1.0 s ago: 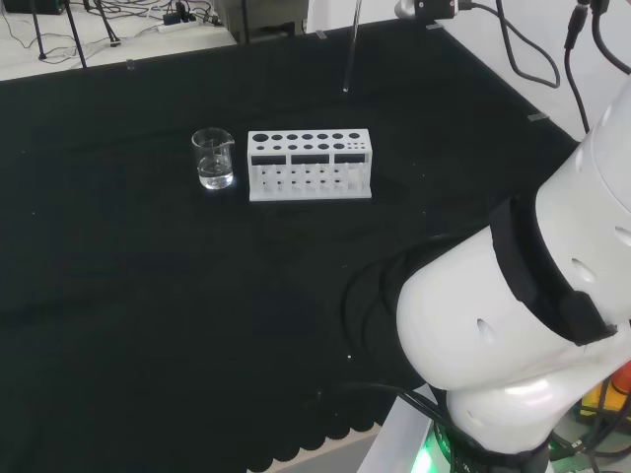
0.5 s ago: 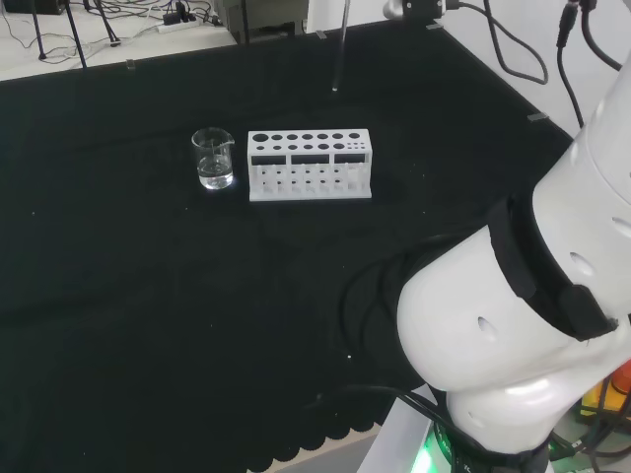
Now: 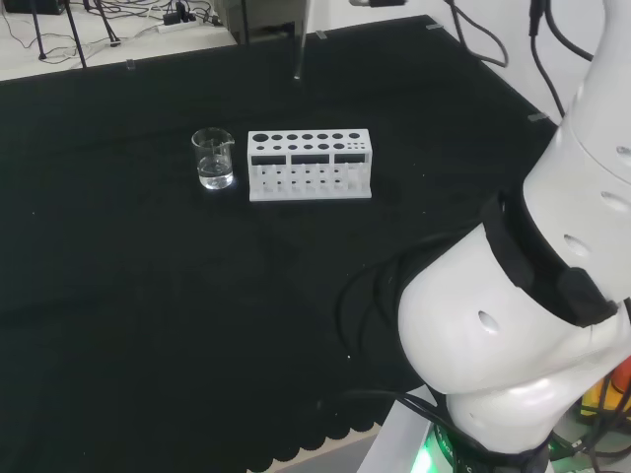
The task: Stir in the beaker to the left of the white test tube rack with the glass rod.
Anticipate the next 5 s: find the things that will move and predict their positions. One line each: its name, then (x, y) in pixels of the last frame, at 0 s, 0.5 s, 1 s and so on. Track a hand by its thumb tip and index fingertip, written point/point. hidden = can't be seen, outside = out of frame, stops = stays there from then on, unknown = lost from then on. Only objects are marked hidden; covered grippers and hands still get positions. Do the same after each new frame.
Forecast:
glass rod: (306, 16) (241, 3) (204, 33) (209, 49) (216, 69) (213, 88) (213, 95) (212, 101) (211, 106) stops
five-fingered robot hand: outside outside outside (211, 2)/(202, 6) (217, 20)/(207, 24) (215, 37)/(205, 42) (215, 44)/(204, 50) (214, 51)/(203, 57) (213, 56)/(201, 62) stops

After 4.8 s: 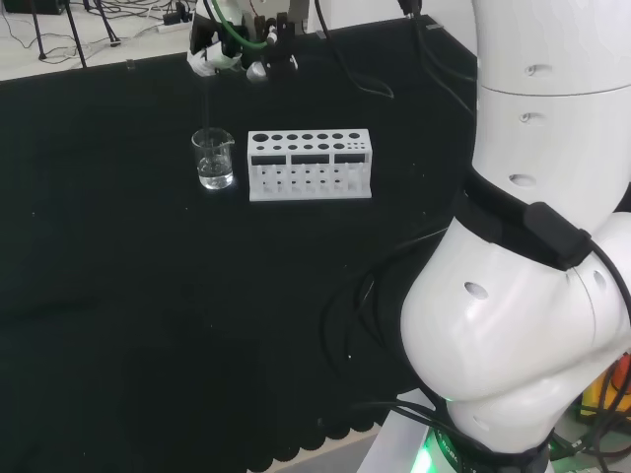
glass rod: (206, 108) (215, 104) (224, 104) (207, 110) (205, 108) (200, 114) (195, 119) (201, 118) (207, 117) (212, 108) (215, 101)
five-fingered robot hand: (209, 58)/(198, 64) (217, 54)/(206, 60) (226, 53)/(215, 59) (208, 60)/(196, 66) (204, 57)/(193, 63) (198, 63)/(187, 69) (191, 68)/(180, 75) (198, 67)/(188, 74) (206, 66)/(195, 73) (211, 56)/(200, 63) (214, 49)/(203, 55)

